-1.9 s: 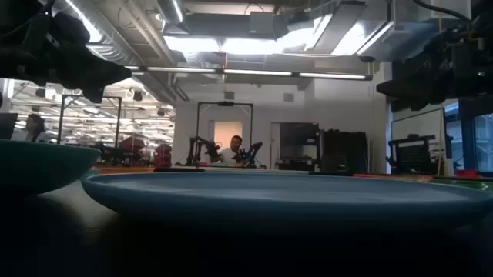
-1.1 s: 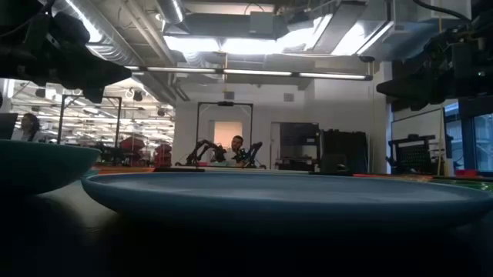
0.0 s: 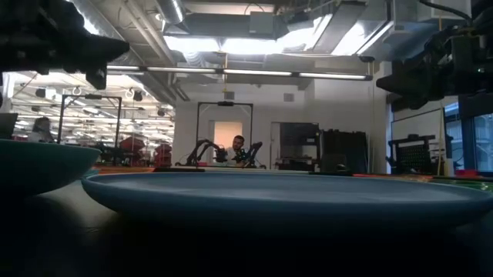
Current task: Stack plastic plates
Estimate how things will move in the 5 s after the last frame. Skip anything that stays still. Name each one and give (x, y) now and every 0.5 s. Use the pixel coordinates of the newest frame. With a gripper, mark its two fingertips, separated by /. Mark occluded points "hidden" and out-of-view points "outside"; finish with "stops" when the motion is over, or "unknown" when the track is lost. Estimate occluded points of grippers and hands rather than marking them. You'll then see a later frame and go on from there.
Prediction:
blue plate: (288, 203) (288, 203) (288, 203) (288, 203) (288, 203) (288, 203) (288, 203) (293, 203) (316, 204) (340, 204) (359, 205)
dark green deep plate: (29, 167) (29, 167) (29, 167) (29, 167) (29, 167) (29, 167) (29, 167) (31, 167) (39, 168) (47, 169) (62, 138)
left gripper: (129, 45)/(128, 49) (135, 39)/(133, 44) (155, 30)/(154, 35) (176, 21)/(174, 26) (192, 13)/(191, 22) (178, 22)/(180, 47) (124, 76)/(117, 101) (80, 135)/(62, 131) (71, 143)/(56, 141) (62, 151)/(51, 150) (64, 128)/(56, 130)
right gripper: (377, 81)/(377, 85) (378, 57)/(379, 61) (380, 52)/(380, 56) (381, 47)/(382, 51) (384, 39)/(385, 43) (392, 25)/(393, 28) (389, 28)/(390, 32) (388, 31)/(389, 35) stops

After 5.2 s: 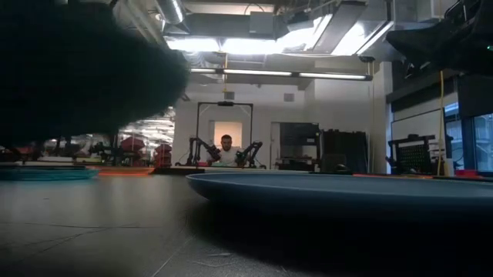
blue plate: (359, 205) (359, 205) (359, 205) (311, 211) (228, 216) (221, 218) stops
dark green deep plate: (77, 77) (233, 77) (337, 104) (295, 114) (197, 149) (201, 158) (204, 160) (207, 162) stops
left gripper: (81, 69)/(75, 75) (189, 68)/(185, 74) (246, 102)/(243, 108) (221, 135)/(216, 141) (161, 135)/(149, 141) (174, 130)/(152, 135) (191, 85)/(182, 97) (208, 40)/(211, 60) (214, 32)/(219, 52) (217, 38)/(221, 58) (217, 38)/(221, 58)
right gripper: (386, 35)/(387, 38) (386, 35)/(387, 38) (386, 35)/(387, 38) (385, 36)/(386, 39) (384, 36)/(385, 40) (383, 35)/(385, 41) (381, 32)/(387, 48) (378, 28)/(390, 55) (404, 49)/(425, 71) (490, 160)/(491, 165) (491, 179)/(491, 182)

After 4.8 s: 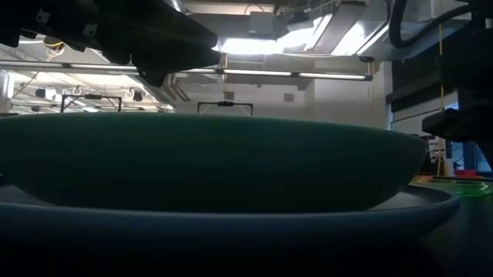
pink plate: hidden hidden (485, 83) (414, 54) (290, 72) hidden hidden hidden hidden hidden hidden
left gripper: (217, 38)/(221, 58) (217, 38)/(221, 58) (219, 42)/(221, 61) (170, 9)/(174, 12) (164, 0)/(168, 1) (167, 0)/(171, 2) (168, 0)/(172, 4) (170, 1)/(174, 10) (176, 3)/(179, 18) (180, 5)/(183, 25) (180, 5)/(183, 25)
right gripper: (491, 177)/(491, 181) (491, 181)/(491, 183) (491, 110)/(491, 115) (428, 59)/(433, 66) (309, 79)/(314, 85) (265, 109)/(270, 114) (257, 125)/(262, 125) (274, 131)/(281, 127) (293, 153)/(305, 152) (310, 171)/(321, 173) (303, 139)/(308, 142)

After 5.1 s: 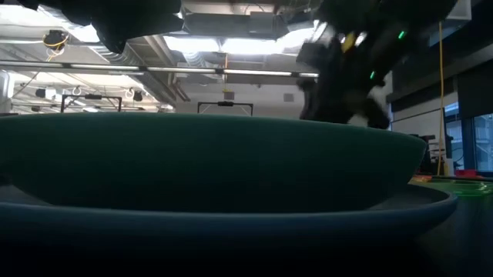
translucent lime green plate: (459, 187) (459, 187) (459, 187) (459, 187) (459, 187) (459, 187) (459, 187) (445, 186) (405, 173) hidden (281, 83)
left gripper: (180, 5)/(183, 25) (181, 5)/(183, 25) (182, 5)/(184, 25) (182, 6)/(185, 26) (184, 8)/(186, 28) (187, 10)/(188, 31) stops
right gripper: (300, 131)/(306, 134) (333, 57)/(337, 63) (326, 60)/(343, 65) (320, 63)/(349, 66) (361, 100)/(390, 103) (433, 160)/(454, 164) (418, 182)/(438, 189) (413, 185)/(418, 187) (401, 167)/(407, 169) (370, 142)/(376, 145) (353, 83)/(357, 88)

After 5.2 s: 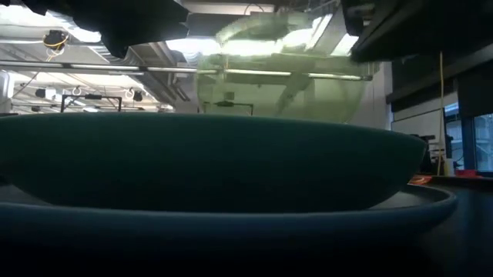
left gripper: (188, 12)/(188, 32) (188, 12)/(188, 32) (187, 12)/(187, 32) (188, 13)/(188, 34) (188, 13)/(188, 34) (188, 14)/(188, 34) (187, 17)/(188, 36) (187, 18)/(187, 38) (188, 19)/(188, 39) stops
right gripper: (350, 54)/(354, 60) (343, 70)/(361, 74) (336, 85)/(368, 87) (352, 82)/(381, 79) (365, 122)/(380, 126) (371, 159)/(386, 163) (364, 171)/(379, 174) (363, 177)/(373, 179) (362, 175)/(367, 177) (346, 156)/(352, 159) (323, 124)/(330, 127)

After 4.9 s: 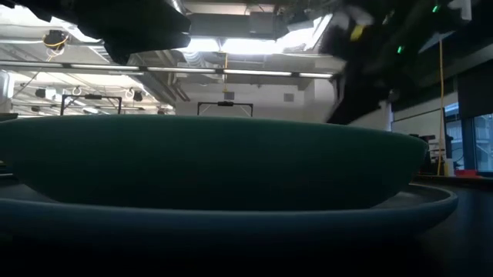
translucent teal plate: (45, 174) (45, 174) (45, 174) (45, 174) (45, 174) (45, 173) (46, 171) (47, 169) hidden (171, 95) (223, 54)
left gripper: (190, 22)/(190, 42) (190, 22)/(190, 42) (190, 22)/(190, 42) (190, 22)/(190, 42) (175, 49)/(177, 66) (128, 85)/(133, 100) (103, 114)/(100, 124) (77, 144)/(67, 149) (79, 140)/(68, 143) (166, 55)/(162, 62) (159, 31)/(154, 37)
right gripper: (322, 128)/(327, 131) (326, 111)/(341, 111) (330, 93)/(354, 92) (332, 71)/(374, 64) (357, 99)/(387, 99) (375, 136)/(392, 141) (374, 139)/(390, 143) (374, 141)/(389, 145) stops

